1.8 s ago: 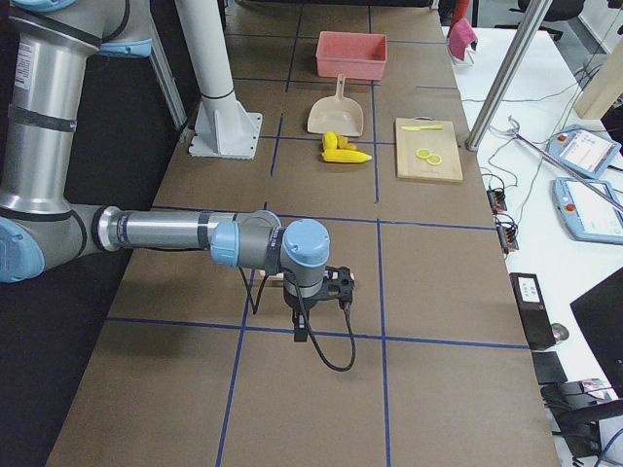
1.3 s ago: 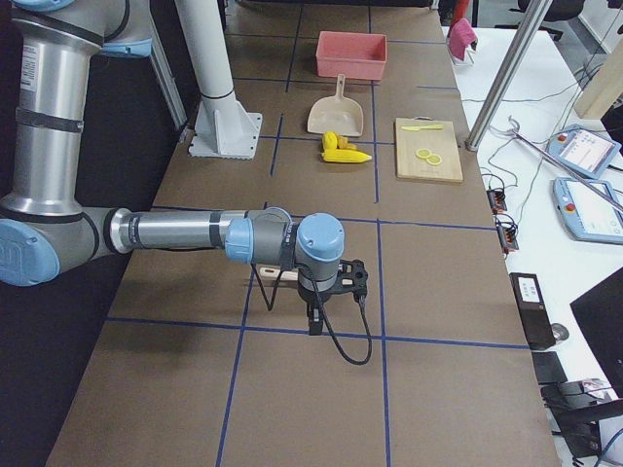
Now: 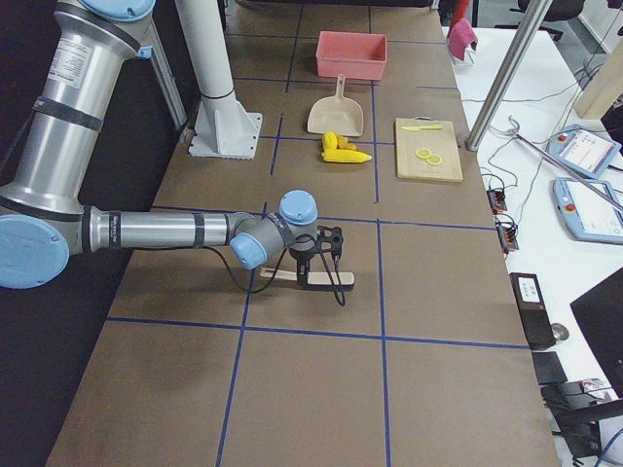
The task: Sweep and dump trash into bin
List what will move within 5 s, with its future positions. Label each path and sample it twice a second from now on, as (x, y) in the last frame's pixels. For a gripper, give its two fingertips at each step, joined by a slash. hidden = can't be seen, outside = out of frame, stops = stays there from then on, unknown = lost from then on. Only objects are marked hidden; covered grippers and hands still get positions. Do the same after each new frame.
wooden hand brush with black bristles: (311, 279) (311, 279) (311, 277) (314, 268) (324, 255) (339, 237) (340, 231) stops
robot's left gripper: outside outside outside outside outside outside/(358, 3) (379, 13)/(362, 17) (365, 45)/(345, 45) (353, 71)/(333, 71) (349, 83)/(329, 82) (347, 91)/(327, 89)
robot's right gripper: (307, 254)/(305, 281) (296, 264)/(295, 290) (293, 275)/(293, 284) (296, 265)/(296, 272) (306, 254)/(306, 261) (322, 237)/(322, 244) (324, 232)/(324, 239) stops

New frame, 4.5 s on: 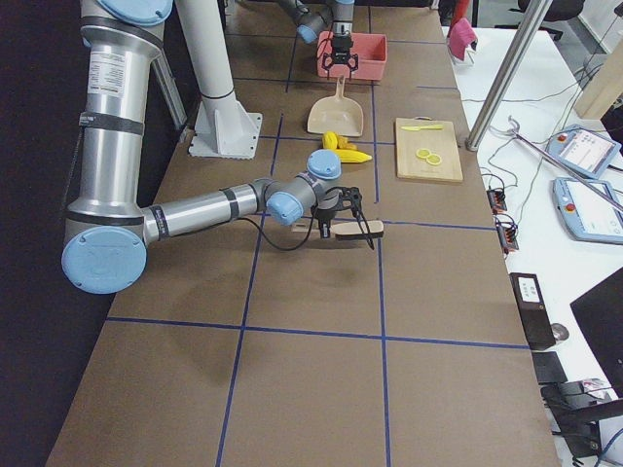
wooden hand brush with black bristles: (341, 231) (341, 231) (341, 231) (341, 231) (341, 231) (341, 231) (341, 231) (340, 226) (337, 210) (333, 194) (327, 178)
beige dustpan: (336, 112) (336, 112) (336, 112) (337, 111) (342, 108) (347, 105) (349, 105) (346, 108) (344, 110) stops
robot's left gripper: (349, 82)/(329, 81) (347, 90)/(327, 88) (344, 96)/(325, 93) (343, 99)/(326, 97) (340, 101)/(331, 100) (349, 96)/(342, 96) (350, 93)/(344, 93) (348, 97)/(341, 96) (346, 100)/(339, 99) (342, 103)/(335, 102) (342, 103)/(335, 102)
robot's right gripper: (323, 230)/(324, 237) (323, 230)/(324, 237) (323, 231)/(324, 237) (323, 231)/(323, 238) (323, 232)/(323, 238) (323, 231)/(323, 238) (323, 231)/(323, 238) (322, 231)/(323, 238) (320, 218)/(320, 225) (316, 193)/(316, 199) (308, 173)/(307, 179)

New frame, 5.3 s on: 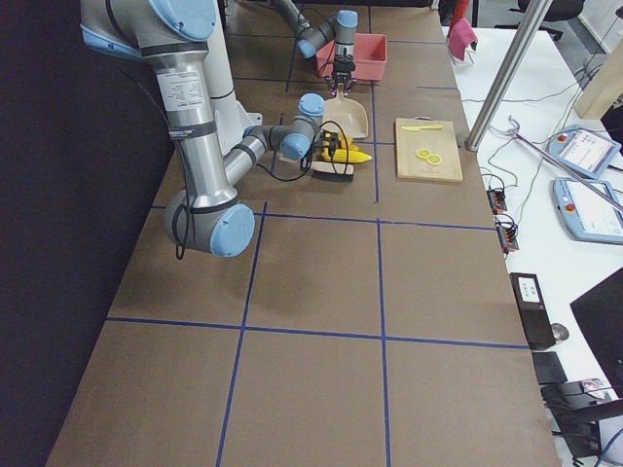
wooden hand brush with black bristles: (321, 168) (322, 158) (323, 148) (323, 141) (323, 137) (322, 132) stops
yellow corn cob: (347, 156) (348, 152) (349, 147) (348, 140) (348, 134) (348, 128) stops
yellow lemon-like toy: (329, 141) (328, 138) (327, 134) (326, 128) (324, 124) (322, 120) stops
orange-brown ginger piece: (348, 143) (347, 141) (347, 137) (346, 130) (345, 125) (345, 120) stops
robot's right gripper: (304, 166)/(304, 171) (307, 156)/(307, 161) (308, 149)/(308, 153) (309, 142)/(309, 147) (308, 137)/(308, 142) (309, 133)/(309, 138) (309, 129)/(309, 134) (306, 128)/(306, 132) (305, 130)/(305, 134) stops

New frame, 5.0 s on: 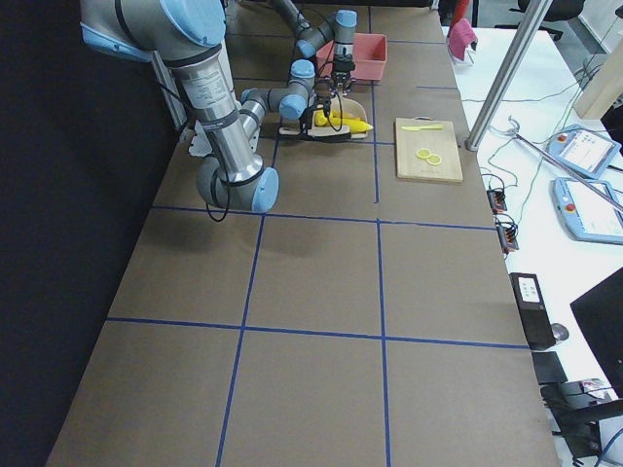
beige dustpan: (341, 114) (340, 114) (340, 111) (340, 108) (342, 102) (357, 82) (372, 62) (377, 43) (380, 24) (383, 10) (385, 4)
yellow corn cob: (349, 124) (348, 126) (348, 124) (349, 119) (351, 112) (366, 90) (381, 67) (385, 47) (388, 28) (390, 12) (391, 1)
yellow lemon-like toy: (321, 118) (321, 118) (321, 116) (322, 112) (325, 107) (338, 86) (352, 66) (357, 47) (361, 29) (365, 14) (370, 4)
orange-brown ginger piece: (342, 116) (344, 117) (346, 115) (346, 111) (347, 106) (359, 84) (371, 63) hidden hidden hidden hidden
robot's left gripper: (341, 103)/(334, 102) (341, 103)/(334, 102) (341, 102)/(334, 102) (340, 101)/(333, 101) (341, 94)/(334, 94) (352, 77)/(345, 76) (366, 56)/(360, 56) (370, 33)/(364, 33) (367, 18)/(361, 19) (367, 3)/(362, 4) outside

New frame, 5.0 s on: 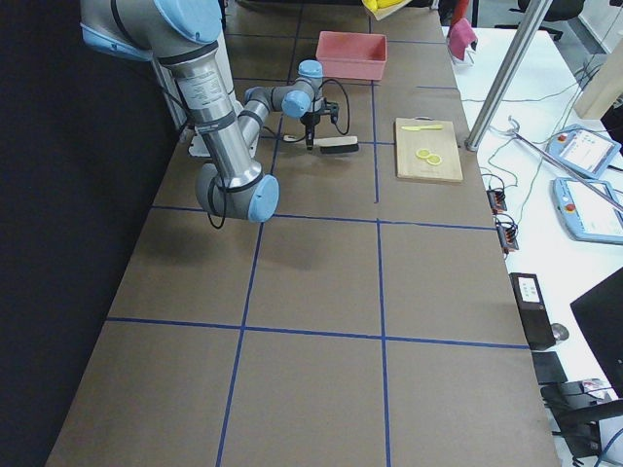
beige dustpan: (386, 4) (381, 11) (379, 14) (379, 15) (380, 13) (382, 12) (384, 11) (386, 11) (389, 10) (394, 8) (386, 21)
yellow corn cob: (391, 1) (388, 11) (386, 16) (385, 19) hidden hidden hidden hidden (357, 62) stops
yellow lemon-like toy: (370, 4) (364, 12) (363, 16) (364, 16) (365, 16) (366, 17) (357, 26) (337, 46) (327, 56) stops
orange-brown ginger piece: hidden (383, 7) (383, 8) (383, 11) (367, 29) (349, 48) (341, 58) (343, 58) (345, 58) (345, 58) hidden
robot's left gripper: outside outside outside/(369, 0) outside outside outside outside outside outside outside outside

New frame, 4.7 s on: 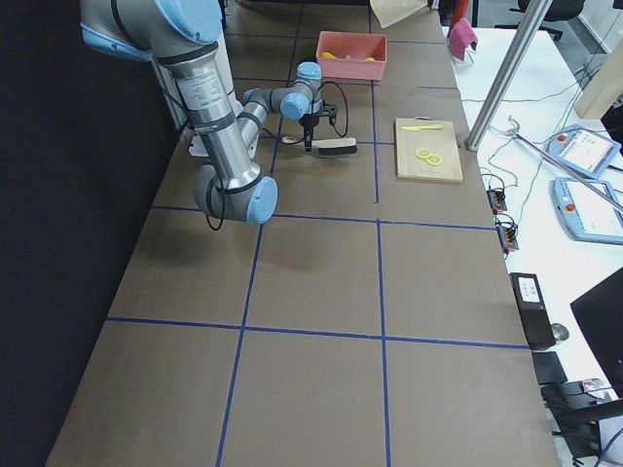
beige dustpan: (396, 8) (377, 33) (358, 58) (345, 79) (339, 97) (333, 115) stops
robot's left gripper: outside (376, 8)/(370, 9) (358, 43)/(351, 42) (344, 76)/(337, 75) (337, 94)/(330, 94) (335, 100)/(328, 100) (343, 99)/(326, 98) (348, 90)/(328, 90) (360, 72)/(341, 75) (372, 49)/(355, 55) (378, 12)/(368, 23)

